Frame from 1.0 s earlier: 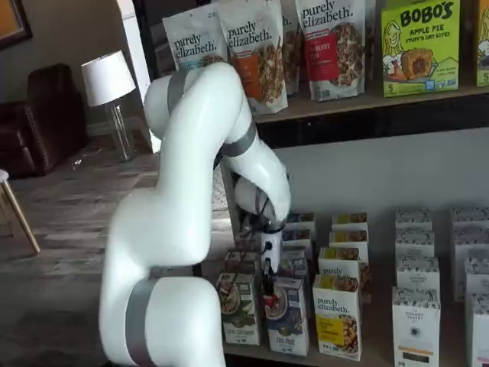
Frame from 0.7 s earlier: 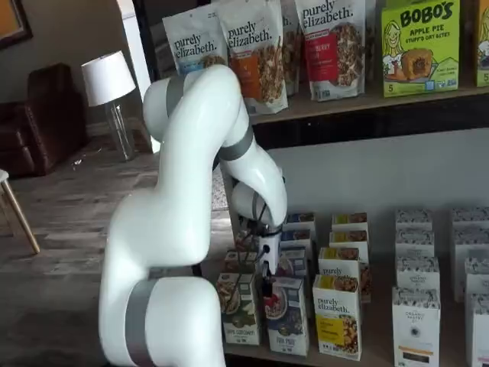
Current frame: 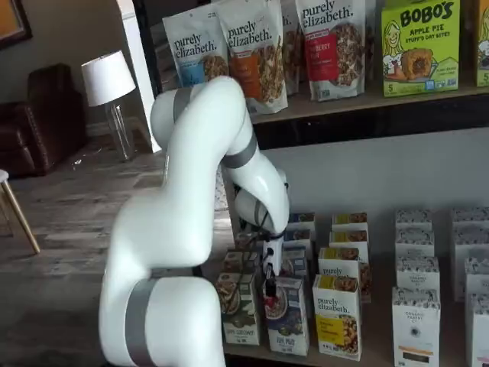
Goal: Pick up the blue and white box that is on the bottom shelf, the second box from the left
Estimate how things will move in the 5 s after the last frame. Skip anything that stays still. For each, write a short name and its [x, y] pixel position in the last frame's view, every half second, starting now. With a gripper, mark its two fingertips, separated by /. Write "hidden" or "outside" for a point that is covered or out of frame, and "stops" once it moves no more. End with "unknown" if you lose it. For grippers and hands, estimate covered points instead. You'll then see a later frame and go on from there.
blue and white box: [287, 316] [287, 316] [287, 316] [287, 316] [287, 316] [287, 316] [286, 316] [286, 317] [285, 318] [283, 321] [281, 324]
gripper: [271, 293]/[276, 269] [276, 294]/[280, 271] [278, 295]/[283, 272] [279, 298]/[284, 275] [280, 300]/[285, 278] [280, 301]/[284, 278] [279, 302]/[284, 280] [280, 301]/[283, 284] [279, 300]/[282, 287] [278, 299]/[281, 287] [275, 300]/[278, 288]

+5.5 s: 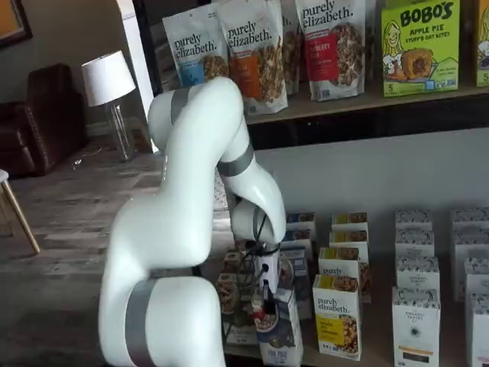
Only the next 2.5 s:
blue and white box: [278, 328] [272, 335] [265, 334] [260, 323] [252, 312] [240, 303]
gripper: [271, 308]/[274, 295] [266, 319]/[269, 306] [256, 317]/[260, 304] [247, 304]/[252, 291] [242, 290]/[247, 276] [232, 277]/[237, 266]

